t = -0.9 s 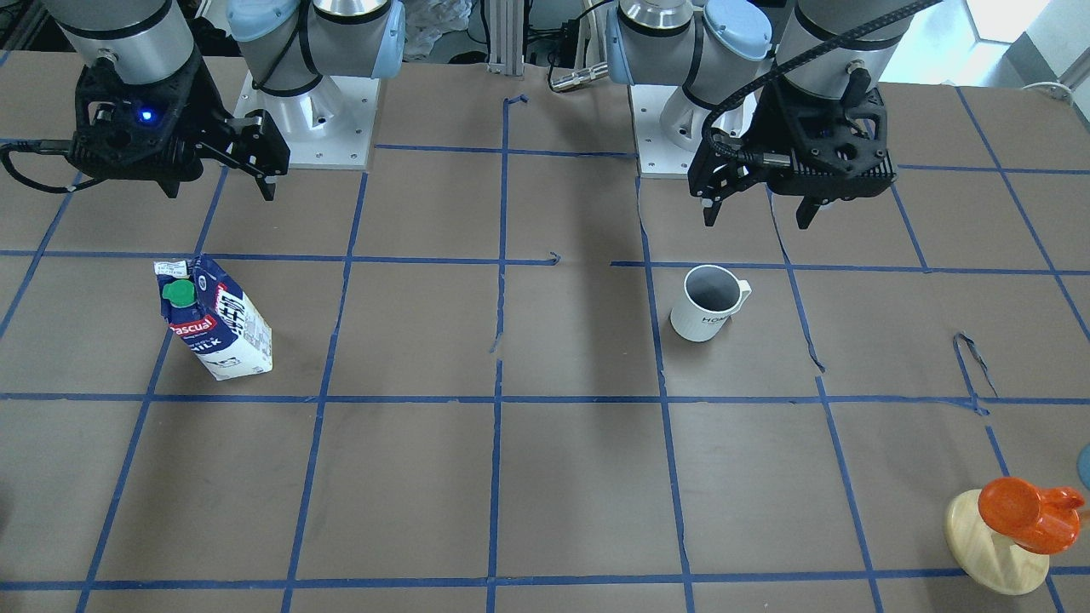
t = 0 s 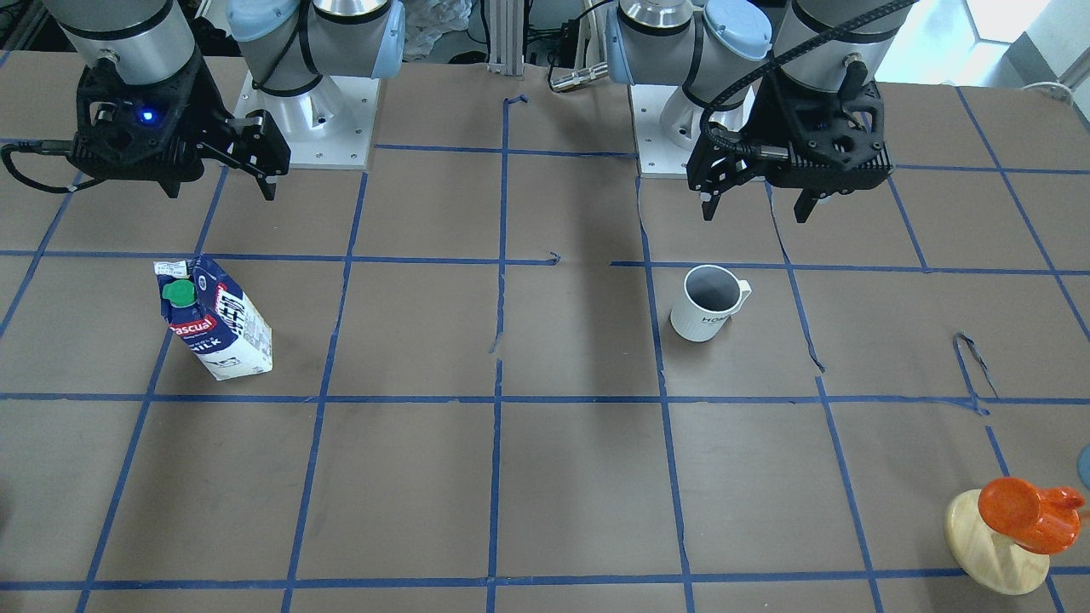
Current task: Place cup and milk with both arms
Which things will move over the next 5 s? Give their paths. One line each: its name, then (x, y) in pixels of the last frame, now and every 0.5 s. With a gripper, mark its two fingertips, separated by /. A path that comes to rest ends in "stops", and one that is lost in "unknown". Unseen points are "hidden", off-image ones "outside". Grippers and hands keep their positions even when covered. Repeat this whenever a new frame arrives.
white mug: (707, 303) (707, 303) (707, 303) (707, 303) (707, 303) (707, 303) (707, 303) (707, 303) (698, 306) (669, 318) (640, 329)
robot's left gripper: (794, 217)/(710, 215) (794, 215)/(710, 213) (793, 213)/(710, 211) (790, 211)/(707, 209) (773, 219)/(693, 216) (739, 224)/(669, 220) (719, 261)/(656, 259) (703, 288)/(646, 287) (687, 296)/(669, 296) (689, 308)/(686, 308) (640, 324)/(637, 324)
robot's right gripper: (266, 197)/(179, 194) (266, 197)/(178, 194) (266, 197)/(178, 194) (265, 198)/(178, 195) (255, 204)/(167, 200) (182, 242)/(97, 230) (195, 268)/(114, 263) (225, 272)/(149, 283) (223, 282)/(146, 300) (227, 287)/(152, 305) (225, 292)/(162, 307)

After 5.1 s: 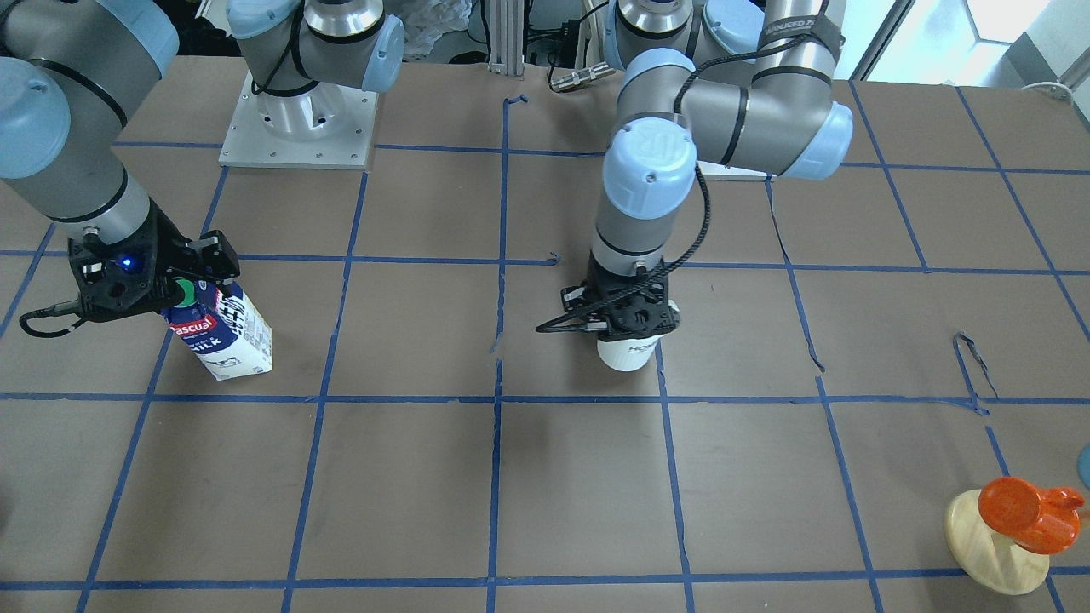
white mug: (632, 332) (561, 322) (522, 313) (499, 308) stops
blue and white milk carton: (215, 318) (212, 322) (209, 326) (213, 329) (227, 329) (315, 324) (369, 320) (397, 316) (425, 313) stops
robot's left gripper: (608, 325)/(605, 325) (505, 311)/(502, 312) (474, 304)/(471, 304) (478, 294)/(441, 300) (565, 286)/(493, 287) (689, 233)/(611, 229) (756, 206)/(675, 201) (781, 208)/(700, 205) stops
robot's right gripper: (224, 292)/(162, 307) (221, 293)/(161, 306) (205, 299)/(174, 306) (194, 302)/(163, 308) (214, 306)/(184, 307) (302, 304)/(274, 304) (381, 287)/(354, 289) (420, 285)/(393, 289) (433, 283)/(406, 287) (446, 293)/(388, 301) (377, 304)/(301, 306)

